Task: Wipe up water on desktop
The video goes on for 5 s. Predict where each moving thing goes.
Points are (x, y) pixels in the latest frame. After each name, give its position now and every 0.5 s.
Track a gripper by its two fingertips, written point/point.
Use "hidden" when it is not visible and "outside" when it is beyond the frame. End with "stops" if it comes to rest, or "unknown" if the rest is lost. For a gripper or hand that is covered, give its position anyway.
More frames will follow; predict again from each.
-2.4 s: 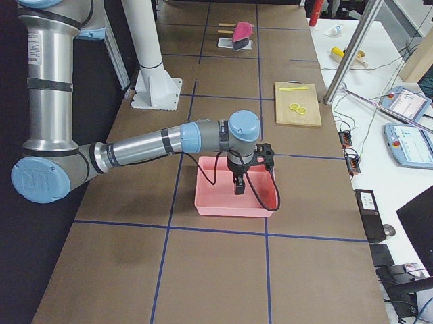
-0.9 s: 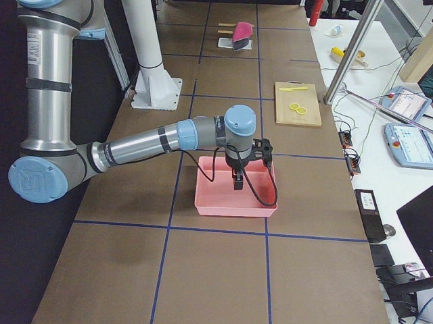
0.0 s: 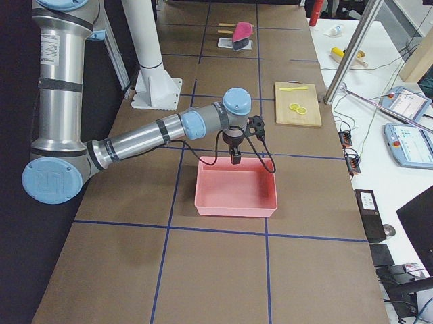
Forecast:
pink and grey cloth: (242, 35) (242, 35) (242, 35) (242, 35) (242, 35) (242, 35) (242, 38) (242, 43) (243, 48) (243, 54) (240, 62)
robot's left gripper: outside outside/(238, 2) (240, 10)/(239, 14) (243, 19)/(242, 24) (245, 24)/(244, 28) (244, 27)/(244, 28) (244, 26)/(244, 26) (250, 24)/(250, 24) (249, 37)/(250, 37) (243, 48)/(244, 48) (240, 56)/(240, 56)
robot's right gripper: (229, 142)/(234, 162) (229, 142)/(233, 161) (229, 142)/(233, 162) (229, 143)/(233, 163) (229, 144)/(233, 163) (229, 143)/(233, 163) (229, 143)/(233, 162) (231, 128)/(236, 146) (233, 98)/(237, 115) (230, 75)/(235, 90) (229, 62)/(235, 75)

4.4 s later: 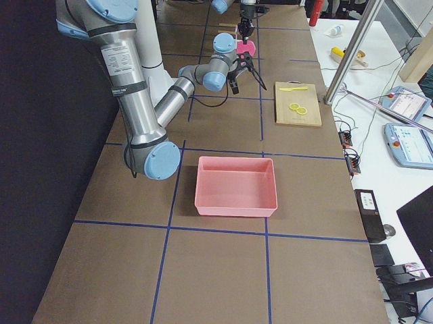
pink and grey cloth: (244, 53) (240, 60) (237, 68) (235, 70) (234, 72) (231, 76) (226, 85) (222, 94) (217, 103) (219, 112) (224, 121)
robot's left gripper: (245, 45)/(245, 46) (240, 55)/(241, 55) (238, 57)/(238, 57) (237, 58)/(238, 58) (235, 60)/(236, 60) (235, 61)/(235, 61) (234, 61)/(236, 61) (244, 47)/(253, 47) (250, 31)/(260, 31) (251, 25)/(260, 25) (251, 22)/(260, 23)
robot's right gripper: (231, 79)/(236, 94) (229, 64)/(235, 78) (227, 59)/(235, 71) (225, 60)/(233, 70) (226, 62)/(233, 70) (229, 65)/(233, 70) (230, 69)/(230, 69) (224, 83)/(225, 83) (217, 100)/(217, 101) (221, 100)/(221, 100) (227, 115)/(227, 116)

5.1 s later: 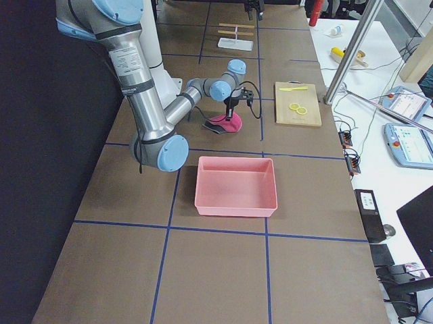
pink and grey cloth: (225, 124) (222, 118) (220, 112) (219, 111) (219, 112) (219, 112) (221, 109) (225, 111) (230, 120) (234, 135) (234, 156)
robot's left gripper: (252, 22)/(260, 22) (252, 17)/(259, 18) (251, 6)/(255, 9) outside/(250, 1) outside outside stops
robot's right gripper: (228, 120)/(228, 121) (227, 130)/(227, 131) (223, 107)/(223, 108) (227, 103)/(226, 104) (233, 124)/(233, 125) (225, 120)/(225, 121) (224, 98)/(224, 99) (227, 112)/(227, 112) (234, 121)/(234, 122) (239, 131)/(239, 132) (236, 159)/(236, 160)

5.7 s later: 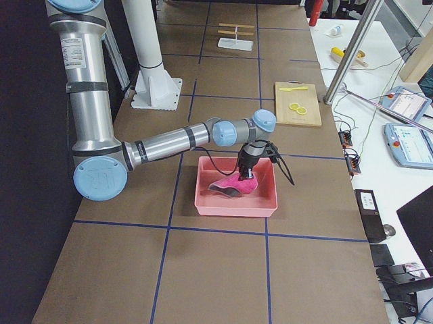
robot's left gripper: outside outside outside outside outside outside outside outside stops
robot's right gripper: (240, 178)/(240, 180) (245, 163)/(249, 178) (252, 163)/(256, 184) (248, 177)/(254, 199) (238, 186)/(243, 209) (236, 188)/(240, 210) (236, 186)/(241, 208) (237, 182)/(242, 204) stops

